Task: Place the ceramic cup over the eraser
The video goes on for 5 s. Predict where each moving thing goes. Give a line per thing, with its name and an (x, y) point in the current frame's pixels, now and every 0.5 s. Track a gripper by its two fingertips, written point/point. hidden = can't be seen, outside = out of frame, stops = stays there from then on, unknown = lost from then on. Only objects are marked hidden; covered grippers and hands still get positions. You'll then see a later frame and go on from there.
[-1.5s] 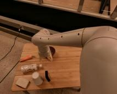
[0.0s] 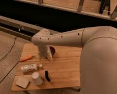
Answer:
robot's right gripper: (41, 62)/(52, 61) (36, 64)/(48, 61) (29, 72)/(41, 66) (29, 77)/(40, 70) (30, 79)/(42, 71) (31, 79)/(41, 72) (31, 79)/(41, 71) (31, 81)/(41, 72) stops

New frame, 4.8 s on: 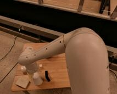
white ceramic cup: (37, 79) (37, 79) (36, 78) (35, 76) (34, 73) (34, 71) (36, 70) (40, 72) (43, 73) (44, 73) (45, 73)
robot's right gripper: (31, 81)/(40, 72) (33, 80)/(39, 74) (35, 77)/(36, 76) (34, 74)/(35, 74) (31, 70)/(32, 69) (32, 68)/(33, 67) (34, 68)/(35, 67) (38, 70)/(39, 69) (42, 70)/(43, 69) (43, 70)/(43, 70) (43, 70)/(44, 70)

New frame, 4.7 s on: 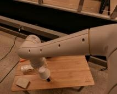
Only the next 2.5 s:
white ceramic cup: (44, 73) (45, 74) (46, 74) (47, 75) (49, 77) (48, 76)
robot's right gripper: (42, 70)/(43, 70) (44, 71)/(44, 70) (44, 71)/(45, 71) (45, 73)/(47, 72) (43, 79)/(52, 70) (41, 78)/(51, 68)

